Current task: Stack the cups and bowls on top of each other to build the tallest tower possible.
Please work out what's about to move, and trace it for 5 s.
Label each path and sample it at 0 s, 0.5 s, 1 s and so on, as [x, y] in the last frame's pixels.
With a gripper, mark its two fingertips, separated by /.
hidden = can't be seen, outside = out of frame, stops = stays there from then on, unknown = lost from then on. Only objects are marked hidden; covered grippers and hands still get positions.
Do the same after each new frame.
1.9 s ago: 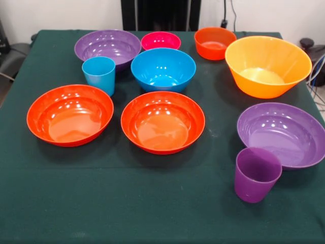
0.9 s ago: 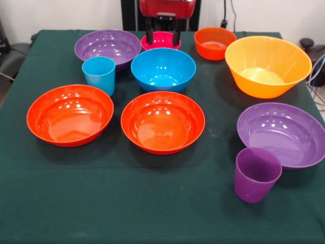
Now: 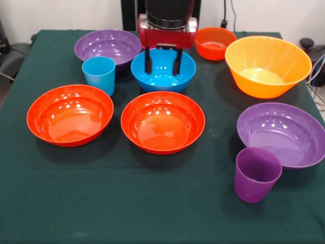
gripper: [174, 75]/[154, 73] [185, 80]/[164, 80] [179, 80]/[158, 79] [137, 58]/[117, 55] [100, 45]/[82, 41] [100, 37]/[83, 34] [109, 33]/[93, 30] [111, 34]/[95, 31] [115, 36]/[99, 34] [115, 39]/[98, 36] [117, 45]/[101, 43]

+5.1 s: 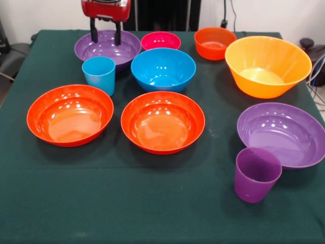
light blue cup: [99, 77] [99, 77] [99, 77] [99, 77] [99, 77] [99, 77] [99, 77] [99, 77] [99, 77] [98, 78] [105, 81]
gripper: [117, 46]/[101, 43] [123, 49]/[107, 48] [123, 54]/[107, 52] [122, 57]/[106, 56] [125, 62]/[109, 60] [125, 65]/[110, 64] [124, 65]/[109, 64] [129, 58]/[113, 57] [128, 55]/[112, 54] [120, 60]/[103, 59] [117, 65]/[100, 64]

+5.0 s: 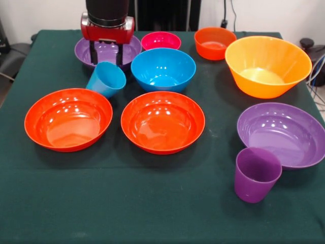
light blue cup: [106, 81] [123, 90] stops
gripper: [118, 66]/[100, 64] [128, 70]/[109, 69] [127, 70]/[108, 68] [120, 72]/[101, 70] [118, 73]/[99, 71] [137, 83]/[118, 80] [149, 90]/[130, 86] [146, 90]/[127, 86] [134, 88]/[116, 83] [137, 86]/[119, 81] [142, 82]/[124, 77]

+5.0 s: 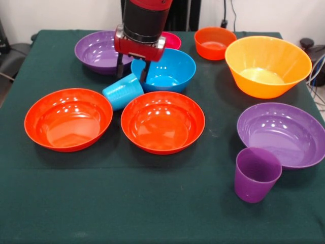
light blue cup: [124, 92] [123, 92] [121, 93] [121, 93] [121, 93] [120, 92] [116, 91] [100, 87] [89, 84] [87, 83] [87, 82]
gripper: [142, 82]/[124, 77] [140, 83]/[123, 79] [140, 85]/[122, 80] [140, 85]/[123, 81] [139, 86]/[122, 81] [139, 86]/[122, 82] [137, 86]/[119, 81] [117, 85]/[100, 80] [104, 81]/[87, 76] stops

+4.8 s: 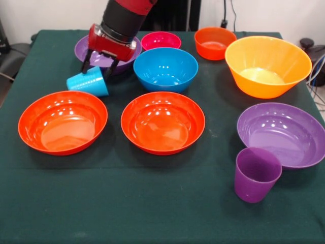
light blue cup: [88, 82] [85, 81] [80, 80] [68, 81] [60, 86] [56, 89] [57, 91] [57, 84] [60, 78] [68, 80] [73, 89]
wide orange bowl: [63, 123] [63, 123] [63, 123] [62, 126] [59, 133] [59, 136] [60, 140] stops
gripper: [105, 79]/[89, 74] [95, 78]/[80, 71] [75, 74]/[60, 67] [56, 74]/[47, 69] [49, 75]/[49, 75] [42, 79]/[42, 79] [46, 80]/[46, 80] [47, 69]/[47, 69] [50, 60]/[50, 60] [55, 65]/[55, 65] [59, 77]/[59, 77]

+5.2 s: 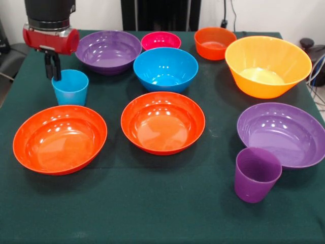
light blue cup: [71, 90] [72, 92] [84, 96] [87, 96] stops
gripper: [55, 80]/[55, 80] [58, 83]/[58, 83] [69, 88]/[69, 88] [71, 88]/[71, 88] [80, 90]/[72, 89] [92, 90]/[75, 88] [92, 81]/[74, 79] [84, 75]/[66, 73] [81, 64]/[62, 61] [105, 51]/[83, 48] [148, 36]/[125, 34]

